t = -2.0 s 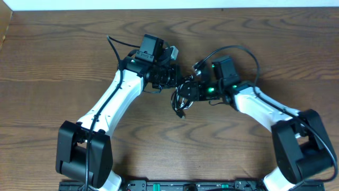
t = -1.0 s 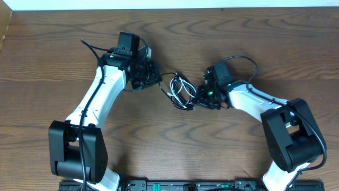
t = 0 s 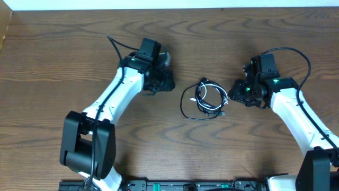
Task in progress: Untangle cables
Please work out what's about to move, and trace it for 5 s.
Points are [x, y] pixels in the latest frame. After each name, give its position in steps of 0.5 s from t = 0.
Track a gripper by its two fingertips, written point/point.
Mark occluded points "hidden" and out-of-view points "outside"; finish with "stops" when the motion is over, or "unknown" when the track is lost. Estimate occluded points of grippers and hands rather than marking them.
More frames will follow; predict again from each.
white cable: [211, 97] [211, 97] [212, 97] [215, 99] [211, 101] [205, 100] [203, 102] [201, 105] [206, 101] [212, 84] [216, 82]
long black cable: [202, 102] [202, 102] [204, 102] [206, 104] [202, 105] [197, 104] [195, 104] [195, 105] [197, 101] [201, 85] [204, 82]
short black cable: [210, 99] [210, 99] [212, 100] [215, 101] [211, 103] [205, 101] [203, 102] [202, 105] [208, 103] [213, 90] [220, 89]
robot's left gripper: [172, 83]/[178, 83] [199, 90]/[205, 90] [196, 90]/[202, 90] [205, 91]/[206, 91] [203, 94]/[204, 94] [200, 88]/[200, 88] [200, 88]/[201, 88] [200, 88]/[200, 88] [197, 89]/[198, 89] [186, 87]/[187, 87] [177, 80]/[179, 80]
robot's right gripper: [229, 94]/[236, 96] [232, 94]/[240, 97] [232, 94]/[241, 98] [232, 94]/[241, 98] [221, 83]/[230, 87] [207, 81]/[214, 84] [198, 86]/[205, 89] [196, 90]/[201, 92] [202, 93]/[202, 93] [217, 76]/[217, 76] [224, 80]/[224, 80]

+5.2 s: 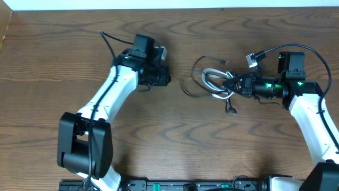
white cable: [218, 83] [220, 90] [220, 92] [220, 91] [223, 88] [230, 88] [222, 87] [205, 77] [203, 80] [200, 82] [202, 85]
long black cable: [206, 81] [210, 91] [211, 95] [210, 95] [209, 96] [210, 99] [205, 99] [195, 95] [193, 97] [192, 99] [192, 102]
short black cable: [222, 90] [224, 97] [225, 99] [224, 98] [227, 94] [234, 92] [226, 89] [206, 77] [204, 79] [202, 81] [204, 83]
robot's left gripper: [167, 76]/[173, 77] [189, 75]/[199, 82] [212, 73]/[219, 88] [217, 80]/[222, 94] [221, 86]/[221, 87] [211, 85]/[211, 86] [203, 75]/[204, 76] [202, 73]/[203, 74] [198, 72]/[199, 72] [201, 77]/[202, 77] [202, 80]/[203, 80]
robot's right gripper: [224, 84]/[224, 84] [222, 91]/[222, 91] [221, 91]/[221, 91] [222, 87]/[222, 87] [229, 83]/[229, 83] [263, 82]/[263, 82] [292, 95]/[293, 96] [245, 83]/[251, 85] [212, 83]/[219, 82] [204, 77]/[211, 74] [211, 76]/[211, 76]

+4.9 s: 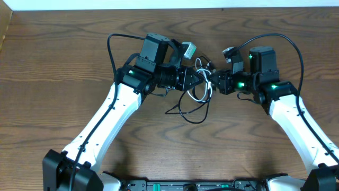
white cable: [202, 82] [204, 94] [210, 102] [205, 96] [204, 89] [202, 86] [201, 86] [207, 88] [210, 91] [218, 93] [213, 99]
long black cable: [193, 100] [189, 110] [197, 117] [192, 111] [191, 105] [191, 103] [191, 103] [197, 103] [201, 106] [208, 105] [209, 112]
short black cable: [204, 81] [204, 92] [212, 102] [206, 99] [206, 88] [205, 84] [205, 84] [210, 86] [214, 89] [221, 90] [215, 101]
robot's left gripper: [202, 78]/[203, 79] [202, 92]/[203, 92] [207, 97]/[208, 97] [206, 83]/[206, 83] [204, 80]/[205, 81] [203, 79]/[204, 79] [203, 79]/[203, 79] [198, 81]/[199, 82] [193, 88]/[194, 88] [197, 100]/[206, 102] [200, 86]/[210, 91]
robot's right gripper: [210, 77]/[210, 77] [218, 66]/[218, 66] [211, 67]/[217, 67] [213, 90]/[222, 91] [218, 99]/[227, 102] [209, 92]/[216, 93] [205, 93]/[209, 94] [216, 96]/[216, 96] [219, 98]/[219, 98] [229, 96]/[229, 96] [224, 102]/[224, 102]

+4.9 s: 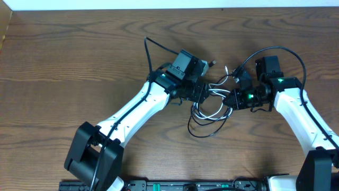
white cable: [214, 99] [211, 99] [211, 99] [192, 86] [192, 82] [196, 79] [200, 76] [220, 90] [229, 95] [224, 87] [226, 89]
long black cable: [209, 111] [207, 115] [206, 114] [184, 98] [185, 92] [190, 89] [196, 86] [199, 84] [205, 81] [214, 80] [211, 86]
short black cable: [216, 101] [213, 101] [213, 101] [196, 85] [195, 85] [198, 88] [200, 91] [220, 92] [230, 96] [227, 102] [229, 103]
robot's left gripper: [201, 89]/[212, 93] [202, 91]/[211, 99] [205, 94]/[206, 95] [195, 84]/[196, 84] [189, 72]/[190, 72] [195, 68]/[196, 69] [197, 69]/[197, 69] [167, 57]/[168, 57] [158, 62]/[159, 62] [183, 67]/[196, 73] [210, 81]/[222, 84]
robot's right gripper: [225, 102]/[225, 102] [222, 102]/[222, 102] [221, 103]/[221, 103] [240, 105]/[242, 106] [235, 94]/[243, 95] [202, 88]/[213, 86] [210, 91]/[218, 92] [248, 102]/[256, 106] [232, 96]/[232, 96] [232, 89]/[232, 89] [233, 89]/[233, 89]

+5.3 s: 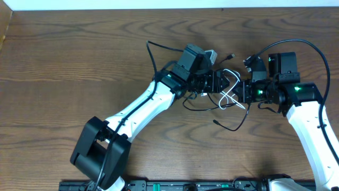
white cable: [227, 90] [232, 95] [206, 96] [193, 96] [193, 96] [193, 96] [193, 96] [193, 96] [193, 96] [193, 97] [189, 87]
long black cable: [209, 89] [220, 89] [188, 86] [173, 84] [171, 85] [168, 84] [162, 81] [157, 80] [156, 80] [156, 80] [152, 77]
short black cable: [230, 103] [239, 99] [205, 100] [189, 100] [189, 100] [189, 100] [189, 100] [189, 100] [189, 100] [189, 100] [186, 92]
robot's left gripper: [219, 82]/[230, 83] [194, 87]/[195, 87] [158, 70]/[159, 70] [169, 79]/[186, 82] [182, 86]/[199, 86] [177, 76]/[192, 83] [137, 60]/[157, 66] [157, 68]/[174, 72] [183, 92]/[199, 91] [191, 91]/[201, 90] [204, 70]/[205, 70]
robot's right gripper: [234, 89]/[234, 89] [253, 93]/[253, 93] [240, 90]/[255, 92] [237, 88]/[253, 90] [240, 88]/[256, 91] [240, 88]/[256, 91] [240, 88]/[257, 91] [240, 89]/[257, 92] [240, 89]/[257, 92] [240, 89]/[257, 92] [235, 83]/[251, 86]

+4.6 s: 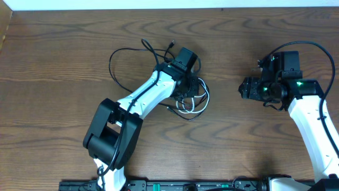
white cable: [193, 97] [188, 85] [186, 75] [186, 71] [185, 71] [182, 66] [167, 66] [153, 72] [101, 65] [128, 80] [148, 86]
long black cable: [156, 80] [151, 77] [151, 77] [151, 78] [151, 79] [153, 80] [154, 82] [157, 82] [167, 83] [177, 84] [184, 83]
short black cable: [189, 100] [185, 90] [185, 86] [186, 85] [186, 84] [196, 82] [220, 84] [254, 91] [271, 94] [267, 69] [260, 59]
robot's left gripper: [196, 91]/[198, 91] [206, 62]/[207, 62] [202, 45]/[203, 46] [198, 42]/[199, 42] [198, 42]/[199, 43] [191, 38]/[193, 38] [99, 34]/[100, 34] [83, 48]/[84, 48] [71, 58]/[72, 57] [129, 55]/[130, 55] [168, 67]/[186, 74]
robot's right gripper: [240, 88]/[257, 91] [233, 82]/[248, 85] [218, 80]/[231, 82] [210, 81]/[219, 81] [193, 72]/[201, 70] [190, 76]/[199, 80] [247, 92]/[252, 94] [293, 100]/[294, 101] [303, 99]/[303, 99] [281, 55]/[281, 55] [267, 40]/[267, 40]

